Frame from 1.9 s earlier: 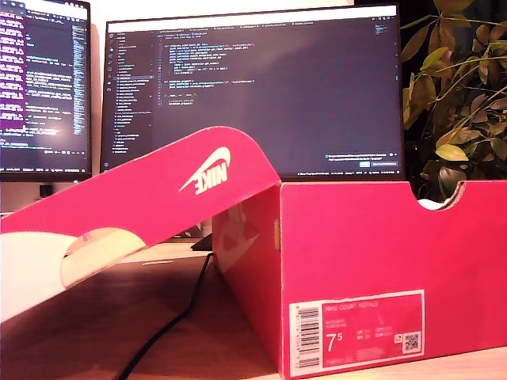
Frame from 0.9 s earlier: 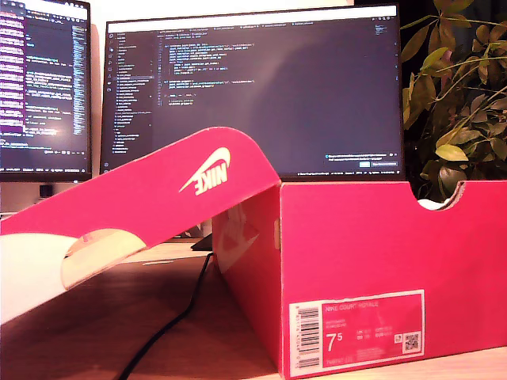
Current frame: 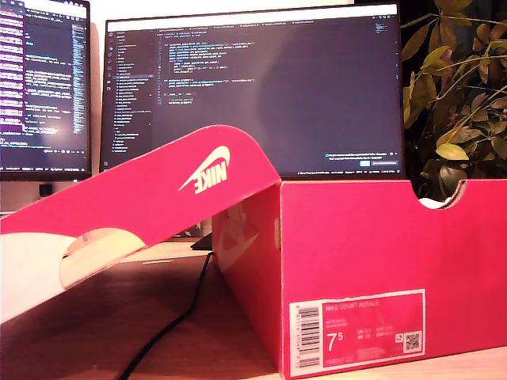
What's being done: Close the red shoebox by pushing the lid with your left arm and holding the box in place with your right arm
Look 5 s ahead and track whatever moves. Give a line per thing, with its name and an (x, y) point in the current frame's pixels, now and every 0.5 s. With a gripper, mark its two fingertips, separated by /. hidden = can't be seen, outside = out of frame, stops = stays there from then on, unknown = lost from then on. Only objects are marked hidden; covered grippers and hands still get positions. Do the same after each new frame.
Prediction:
red Nike shoebox: (295, 250) (295, 250) (295, 250) (295, 250) (295, 250) (295, 250) (295, 250) (296, 250) (307, 241) (295, 222) (284, 222)
right gripper: outside outside outside outside (439, 201)/(444, 203) (426, 218)/(431, 220) (420, 222)/(425, 223) (421, 222)/(425, 223) (429, 224)/(434, 226) (404, 223)/(409, 225) (375, 222)/(379, 224)

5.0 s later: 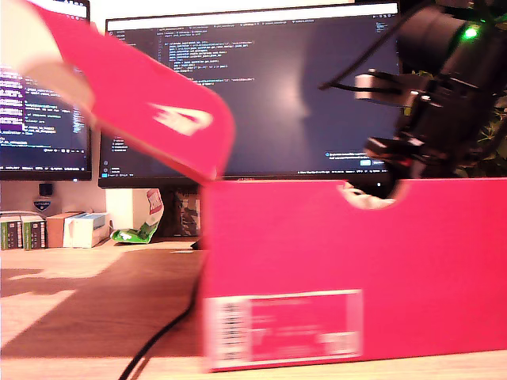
red Nike shoebox: (284, 222) (265, 231) (255, 236) (261, 237) (281, 269) (285, 275) stops
left gripper: outside outside outside outside (176, 1)/(173, 0) (161, 31)/(161, 27) (151, 44)/(152, 38) (134, 45)/(135, 39) (122, 44)/(123, 39) outside outside
right gripper: (375, 222)/(379, 224) (379, 201)/(383, 203) (383, 151)/(388, 153) (378, 84)/(383, 86) (359, 91)/(363, 94) (343, 122)/(348, 125) (333, 167)/(338, 168) (328, 164)/(333, 166) (326, 156)/(330, 158) outside outside

